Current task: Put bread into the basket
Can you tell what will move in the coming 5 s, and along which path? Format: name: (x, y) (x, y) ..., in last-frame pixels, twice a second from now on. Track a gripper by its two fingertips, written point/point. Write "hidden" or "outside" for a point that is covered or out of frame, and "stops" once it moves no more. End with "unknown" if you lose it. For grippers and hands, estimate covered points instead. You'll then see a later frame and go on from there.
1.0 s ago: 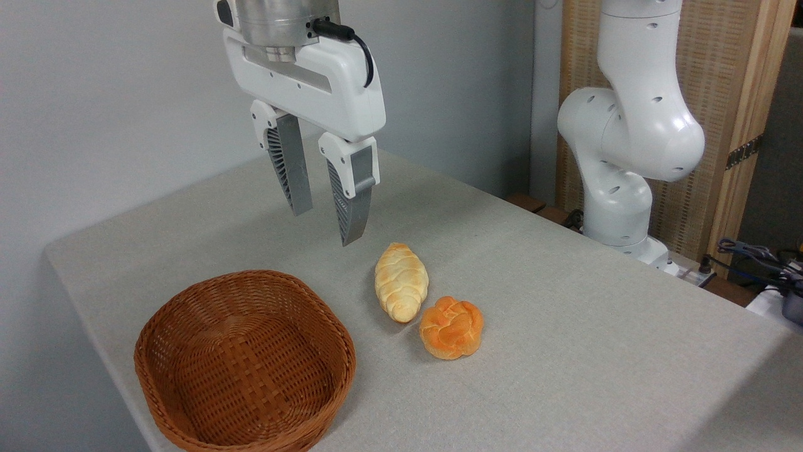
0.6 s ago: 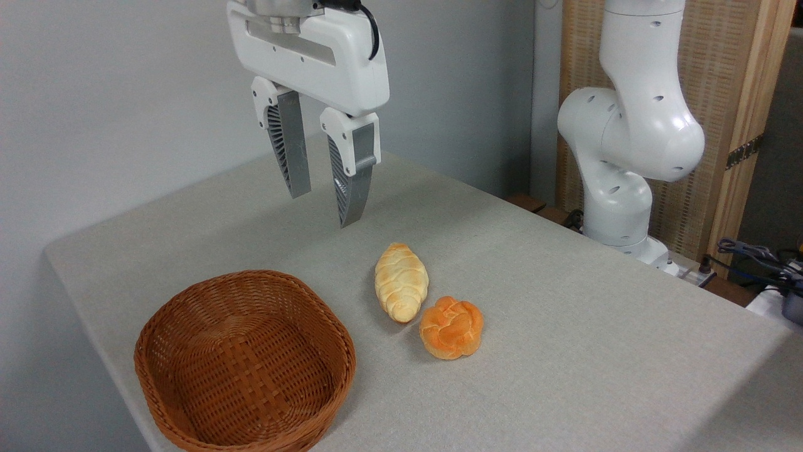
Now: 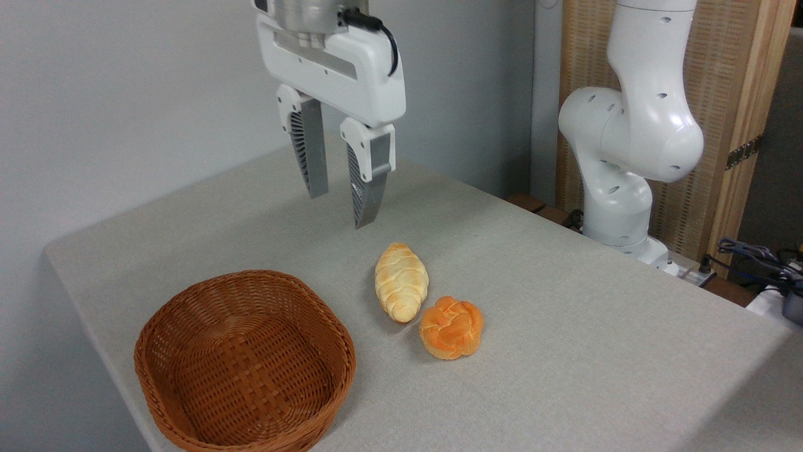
long pale croissant bread: (401, 281) (401, 281) (401, 281) (401, 281) (400, 281) (384, 272) (331, 269) (247, 294) (202, 312) (216, 319) (231, 326)
robot gripper: (319, 195)/(364, 226) (346, 227)/(395, 246) (359, 267)/(418, 264) (363, 280)/(421, 277) (369, 284)/(417, 282) (363, 268)/(398, 272) (313, 258)/(347, 267) (234, 280)/(267, 294) (198, 280)/(231, 298) (227, 245)/(264, 266) (257, 210)/(297, 235)

